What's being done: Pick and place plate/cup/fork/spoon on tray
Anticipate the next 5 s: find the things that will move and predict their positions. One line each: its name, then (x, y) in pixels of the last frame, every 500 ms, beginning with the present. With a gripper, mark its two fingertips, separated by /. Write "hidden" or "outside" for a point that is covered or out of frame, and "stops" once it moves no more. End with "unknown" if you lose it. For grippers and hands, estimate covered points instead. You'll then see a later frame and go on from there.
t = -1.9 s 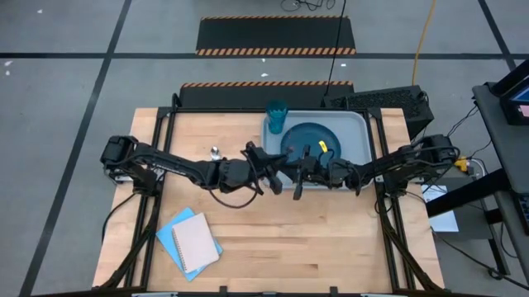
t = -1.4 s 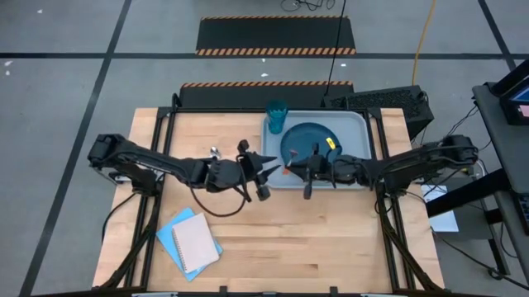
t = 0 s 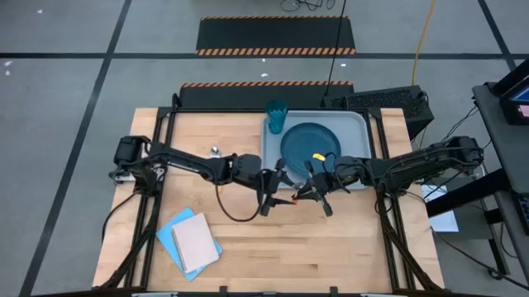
fork with orange handle: (296, 194) (298, 197) (299, 200) (299, 202) (298, 198) (298, 179) (297, 166) (295, 156) stops
robot's left gripper: (300, 190)/(295, 204) (298, 200)/(296, 204) (300, 207)/(298, 209) (301, 208)/(297, 214) (300, 203)/(300, 204) (303, 182)/(303, 183) (298, 154)/(298, 154) (294, 149)/(294, 149) (294, 149)/(294, 149) (292, 150)/(292, 150) (292, 151)/(293, 153)
robot's right gripper: (293, 197)/(293, 197) (294, 200)/(294, 200) (295, 203)/(295, 203) (295, 203)/(295, 202) (294, 202)/(294, 201) (296, 179)/(297, 171) (302, 157)/(308, 148) (294, 155)/(302, 146) (289, 153)/(296, 145) (289, 150)/(291, 148) (290, 149)/(291, 149)

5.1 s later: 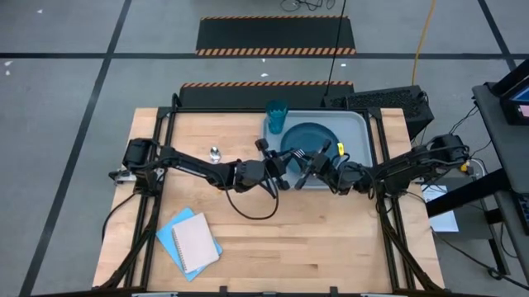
fork with orange handle: (292, 155) (308, 148) (337, 139) (349, 145) (349, 151) (349, 153) (350, 154) (351, 154) (349, 154) (347, 154) (342, 154)
robot's left gripper: (291, 151)/(293, 155) (267, 140)/(270, 147) (246, 135)/(250, 142) (247, 136)/(250, 142) (248, 138)/(251, 145) stops
robot's right gripper: (291, 149)/(291, 148) (308, 142)/(308, 142) (333, 133)/(333, 132) (349, 136)/(350, 136) (345, 143)/(346, 143) (346, 149)/(347, 149) (349, 143)/(350, 143) (347, 144)/(353, 143) (352, 157)/(357, 156) (350, 167)/(354, 166) (342, 165)/(345, 165)

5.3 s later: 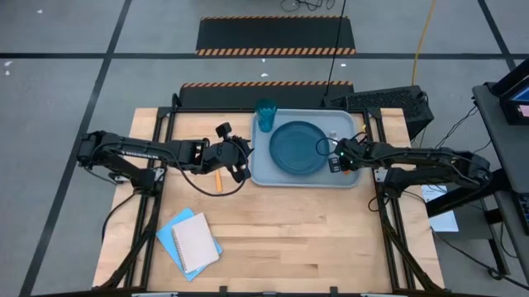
robot's left gripper: (250, 141)/(253, 148) (250, 142)/(253, 148) (231, 146)/(234, 153) (233, 154)/(235, 160) stops
robot's right gripper: (341, 165)/(344, 164) (339, 165)/(343, 165) (339, 167)/(342, 166) (338, 167)/(341, 166) (335, 166)/(338, 165) (333, 168)/(336, 167) (328, 169)/(331, 168) (331, 172)/(334, 171) (333, 173)/(336, 172) (328, 172)/(331, 171) (333, 173)/(336, 173)

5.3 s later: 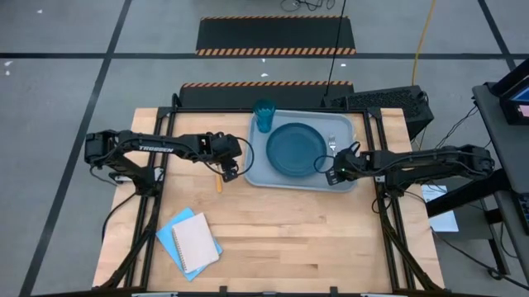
spoon with yellow handle: (217, 170) (217, 170) (217, 170) (217, 170) (217, 170) (217, 170) (217, 170) (217, 170) (220, 169) (227, 167) (242, 163)
robot's left gripper: (234, 156)/(236, 162) (234, 156)/(236, 162) (234, 156)/(236, 162) (233, 157)/(235, 163) (228, 174)/(230, 180) (208, 175)/(214, 178) (211, 169)/(223, 172) (213, 170)/(226, 174) (219, 172)/(223, 174) (223, 170)/(225, 171) (240, 167)/(242, 169)
robot's right gripper: (335, 174)/(337, 173) (330, 174)/(333, 173) (329, 173)/(332, 172) (329, 166)/(332, 165) (335, 158)/(337, 156) (325, 160)/(326, 158) (318, 166)/(319, 163) (318, 166)/(319, 163) (318, 168)/(319, 165) (317, 169)/(318, 166) (304, 167)/(305, 164)

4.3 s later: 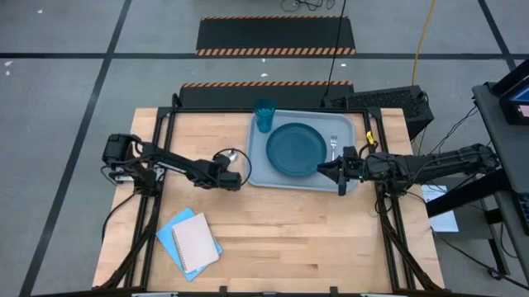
spoon with yellow handle: (223, 168) (233, 166) (254, 159) (268, 161) (273, 164) (275, 164) (277, 165) (278, 166) (278, 167) (278, 170) (284, 173)
robot's left gripper: (220, 171)/(222, 172) (229, 170)/(232, 171) (257, 161)/(258, 163) (265, 164)/(267, 167) (270, 167)/(272, 170) (271, 167)/(273, 170) (273, 167)/(275, 170) (273, 167)/(275, 170) (275, 169)/(276, 172) (275, 171)/(277, 174) (273, 179)/(277, 188)
robot's right gripper: (318, 169)/(319, 166) (312, 167)/(313, 165) (294, 171)/(295, 168) (281, 174)/(281, 169) (277, 169)/(278, 162) (277, 169)/(278, 162) (277, 166)/(278, 164) (277, 168)/(279, 161) (277, 169)/(278, 162) (278, 167)/(278, 166) (283, 169)/(283, 169)

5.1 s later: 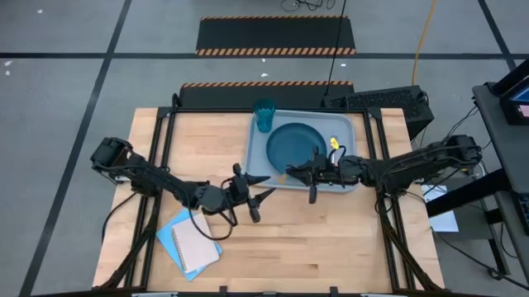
spoon with yellow handle: (285, 174) (292, 186) (290, 186) (287, 183) (285, 180) (278, 172) (272, 165) (267, 158) (272, 162) stops
robot's left gripper: (271, 178)/(275, 189) (266, 169)/(268, 182) (271, 167)/(274, 185) (281, 167)/(284, 182) (285, 169)/(286, 175) (287, 169)/(287, 170) (280, 160)/(280, 160) (263, 146)/(263, 146) (268, 151)/(268, 151) stops
robot's right gripper: (286, 170)/(286, 170) (291, 184)/(291, 184) (288, 186)/(288, 186) (285, 181)/(285, 181) (284, 178)/(284, 178) (284, 177)/(284, 177) (284, 169)/(287, 162) (287, 166)/(294, 156) (268, 171)/(276, 161) stops

